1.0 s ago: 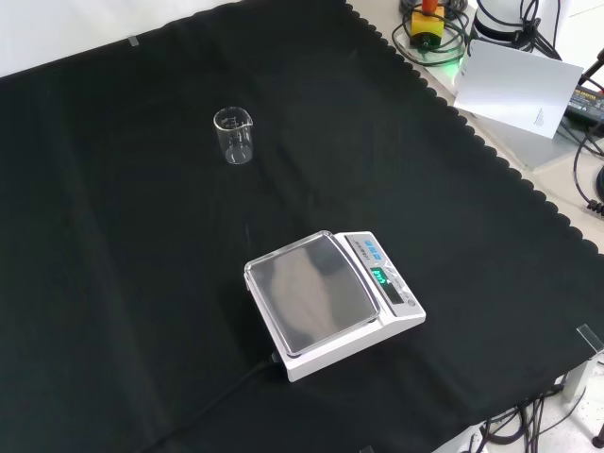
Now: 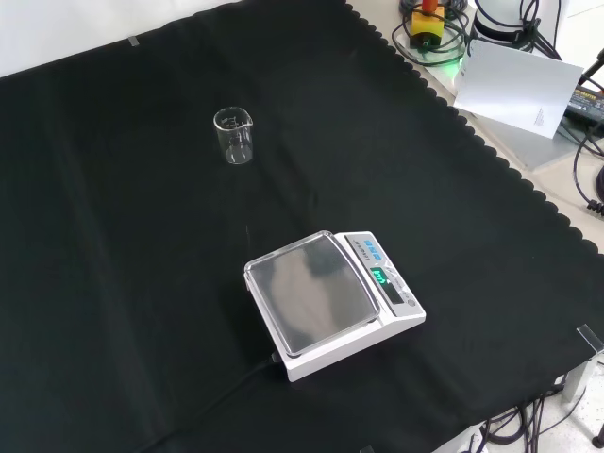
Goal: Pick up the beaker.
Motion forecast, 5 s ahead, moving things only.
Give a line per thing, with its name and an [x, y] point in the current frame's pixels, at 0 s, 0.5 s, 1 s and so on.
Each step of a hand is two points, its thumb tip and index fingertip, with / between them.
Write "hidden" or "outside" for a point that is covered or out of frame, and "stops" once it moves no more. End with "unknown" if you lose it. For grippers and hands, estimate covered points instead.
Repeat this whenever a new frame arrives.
white five-fingered robot hand: outside outside [304, 92]/[208, 59] [279, 108]/[190, 73] [278, 134]/[197, 106] [274, 140]/[201, 113] [268, 141]/[202, 111] [265, 147]/[203, 112] [259, 148]/[202, 114] [250, 146]/[202, 116] [241, 145]/[201, 118]

